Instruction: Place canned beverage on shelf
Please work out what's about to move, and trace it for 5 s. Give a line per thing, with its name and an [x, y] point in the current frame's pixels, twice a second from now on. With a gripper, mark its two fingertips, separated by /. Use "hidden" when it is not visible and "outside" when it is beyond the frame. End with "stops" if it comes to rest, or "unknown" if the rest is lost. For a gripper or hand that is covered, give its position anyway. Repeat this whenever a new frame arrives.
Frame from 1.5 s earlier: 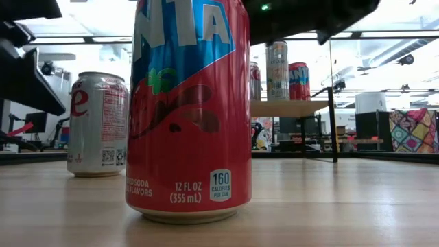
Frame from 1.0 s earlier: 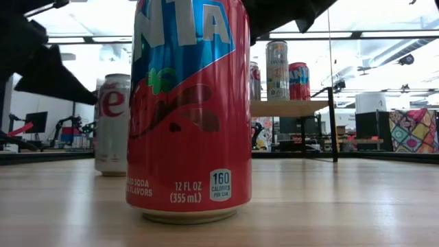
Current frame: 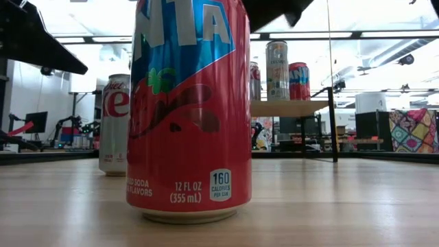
silver Diet Coke can: [127, 125] hidden hidden hidden hidden hidden [283, 26] [265, 24] [255, 33] [255, 34] [253, 40]
robot's left gripper: [98, 70]/[98, 70] [102, 67]/[102, 67] [104, 64]/[104, 64] [118, 26]/[118, 26] outside [172, 16]/[172, 16] [198, 21]/[198, 21] [202, 33]/[202, 33] [204, 33]/[204, 33] [203, 38]/[203, 38] [205, 33]/[205, 33]
robot's right gripper: [142, 73]/[163, 84] [123, 112]/[148, 113] [122, 100]/[141, 102] [182, 9]/[186, 21] outside/[259, 11] [288, 3]/[285, 21] [277, 8]/[275, 22] [259, 9]/[263, 21] [249, 16]/[252, 27] [249, 20]/[252, 29] [250, 30]/[255, 39]

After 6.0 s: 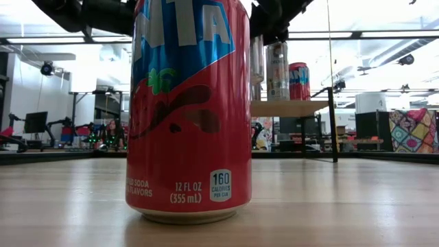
silver Diet Coke can: [248, 54] [257, 64] [252, 67] [257, 41] [254, 33] [246, 33] [247, 33] [249, 34] [251, 37] [250, 41] [246, 37]
robot's left gripper: [204, 38]/[206, 37] [203, 43]/[207, 44] [210, 53]/[213, 54] [216, 38]/[217, 35] [219, 33]/[216, 20] [235, 49]/[235, 35] [251, 49]/[251, 35] [250, 45]/[251, 31] [251, 45]/[252, 25] [256, 39]/[258, 19] [256, 41]/[258, 27]
robot's right gripper: [241, 44]/[247, 49] [248, 52]/[256, 57] [244, 53]/[253, 58] [249, 25]/[251, 36] [250, 14]/[245, 23] [243, 15]/[237, 21] [244, 14]/[237, 21] [245, 15]/[238, 21] [245, 19]/[238, 24] [242, 24]/[238, 30] [238, 14]/[234, 22]

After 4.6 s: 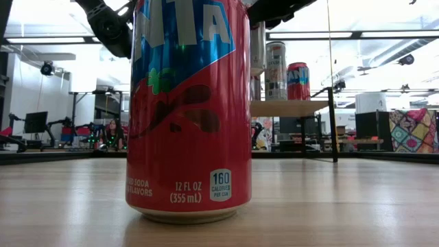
silver Diet Coke can: [250, 42] [246, 36] [244, 38] [242, 39] [241, 38] [241, 38] [241, 38] [242, 40] [251, 45] [250, 56] [249, 67]
robot's left gripper: [256, 39]/[258, 20] [256, 41]/[258, 29] [247, 56]/[257, 51] [246, 53]/[257, 47] [243, 52]/[255, 44] [243, 50]/[256, 42] [244, 48]/[256, 39] [242, 49]/[258, 37] [229, 40]/[243, 30] [200, 29]/[208, 19] [199, 37]/[208, 23]
robot's right gripper: [241, 23]/[237, 29] [238, 14]/[235, 22] [242, 15]/[243, 25] [247, 13]/[248, 27] [246, 3]/[248, 18] [252, 12]/[254, 27] [232, 24]/[237, 34] [237, 25]/[241, 34] [248, 25]/[254, 32] [240, 45]/[251, 51] [240, 60]/[252, 63]

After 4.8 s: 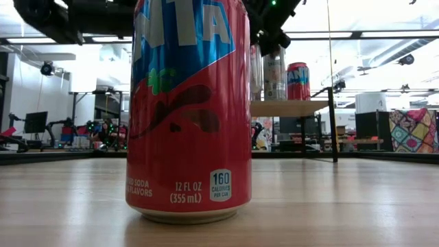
silver Diet Coke can: [248, 65] [251, 69] [252, 70] [253, 71] [254, 71] [255, 72] [254, 73] stops
robot's left gripper: [195, 31]/[203, 17] [212, 47]/[222, 36] [221, 61]/[232, 53] [249, 78]/[257, 76] [252, 82]/[257, 81] [253, 80]/[258, 79] stops
robot's right gripper: [238, 58]/[250, 61] [241, 58]/[254, 62] [242, 60]/[257, 64] [243, 61]/[258, 65] [244, 63]/[259, 67] [242, 64]/[260, 68] [239, 62]/[257, 65] [237, 59]/[254, 63] [234, 54]/[252, 59] [230, 39]/[247, 44] [247, 30]/[259, 35]

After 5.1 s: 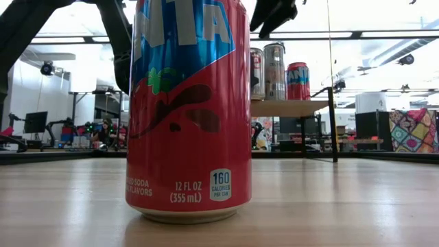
robot's left gripper: [254, 78]/[258, 77] [253, 79]/[257, 78] [253, 80]/[257, 79] [253, 82]/[258, 81] [256, 79]/[261, 78] [255, 58]/[261, 58] [214, 5]/[218, 4] outside outside stops
robot's right gripper: [253, 32]/[261, 38] [258, 54]/[259, 54] [257, 61]/[257, 61] [253, 60]/[253, 60] [257, 47]/[257, 47] [258, 12]/[258, 12] [264, 35]/[264, 35] [268, 48]/[268, 48] [264, 47]/[264, 47] [265, 48]/[265, 48] [267, 52]/[267, 52]

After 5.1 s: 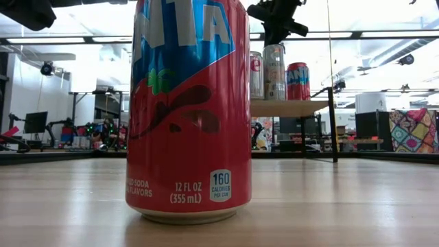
robot's right gripper: [267, 52]/[267, 52] [267, 50]/[267, 50] [270, 48]/[270, 48] [273, 48]/[273, 48] [272, 46]/[272, 46] [273, 43]/[273, 43] [275, 37]/[275, 37] [278, 44]/[278, 44] [279, 43]/[279, 43] [282, 39]/[282, 39] [270, 27]/[270, 27]

